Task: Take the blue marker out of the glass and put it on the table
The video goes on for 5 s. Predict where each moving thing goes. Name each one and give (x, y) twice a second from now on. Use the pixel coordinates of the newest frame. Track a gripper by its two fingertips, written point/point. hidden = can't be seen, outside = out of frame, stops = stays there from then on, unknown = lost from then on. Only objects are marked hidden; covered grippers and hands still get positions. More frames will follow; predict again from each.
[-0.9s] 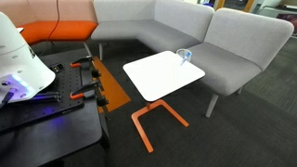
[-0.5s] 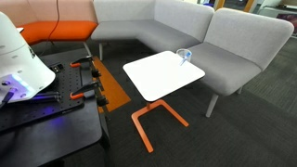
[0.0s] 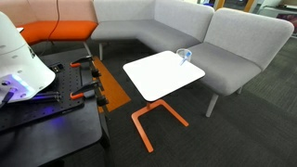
blue marker: (185, 58) (185, 58) (185, 58) (185, 58) (185, 58) (185, 58) (185, 58) (185, 58) (185, 58) (185, 58) (188, 50)
gripper: outside outside (164, 22)/(161, 15) (176, 33)/(176, 27) (181, 39)/(181, 34) (182, 46)/(183, 41) (182, 52)/(184, 47) (183, 55)/(184, 51) (184, 58)/(185, 54) (185, 59)/(186, 56) (187, 57)/(187, 55)

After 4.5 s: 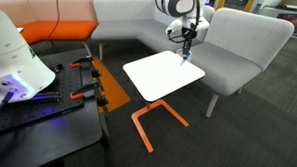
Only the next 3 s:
blue marker: (185, 58) (188, 51) (191, 43) (192, 36) (180, 49) (167, 61) (160, 69)
gripper: (185, 59)/(186, 56) (187, 57)/(187, 55) (190, 48)/(190, 47) (194, 34)/(195, 33) (173, 54)/(174, 53) (161, 63)/(163, 62) (159, 71)/(161, 69)

